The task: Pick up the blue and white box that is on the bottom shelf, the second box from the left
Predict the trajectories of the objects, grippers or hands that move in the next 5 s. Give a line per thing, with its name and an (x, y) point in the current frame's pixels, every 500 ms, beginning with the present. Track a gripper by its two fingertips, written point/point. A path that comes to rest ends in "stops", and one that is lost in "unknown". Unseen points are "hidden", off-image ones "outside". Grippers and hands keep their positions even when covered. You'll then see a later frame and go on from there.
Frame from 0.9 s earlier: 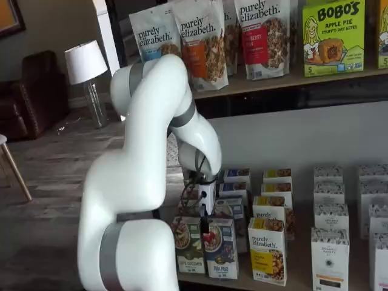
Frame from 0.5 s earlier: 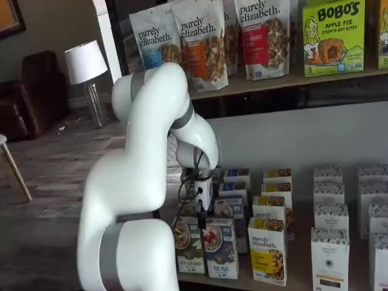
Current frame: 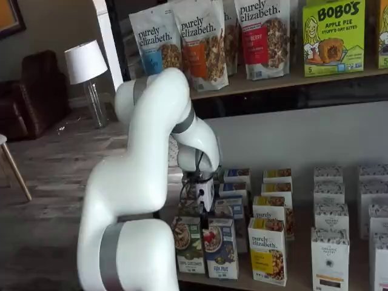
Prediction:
gripper: (205, 226)/(210, 209) (211, 228)/(215, 211) (216, 229)/(220, 213) (216, 233)/(220, 218) (217, 236)/(221, 220) (217, 236)/(220, 222) (217, 235)/(220, 224) (218, 234)/(221, 224) (218, 234)/(220, 226) (217, 235)/(219, 227) (214, 238)/(216, 230)

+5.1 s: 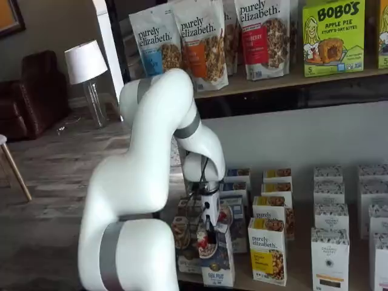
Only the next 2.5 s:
blue and white Flax Plus box: (216, 255) (210, 261) (204, 261) (196, 258) (190, 240) (183, 222)
gripper: (213, 239)/(215, 231) (207, 246)/(209, 237) (200, 248)/(203, 240) (194, 240)/(197, 231) (187, 223)/(190, 213) (178, 203)/(182, 194)

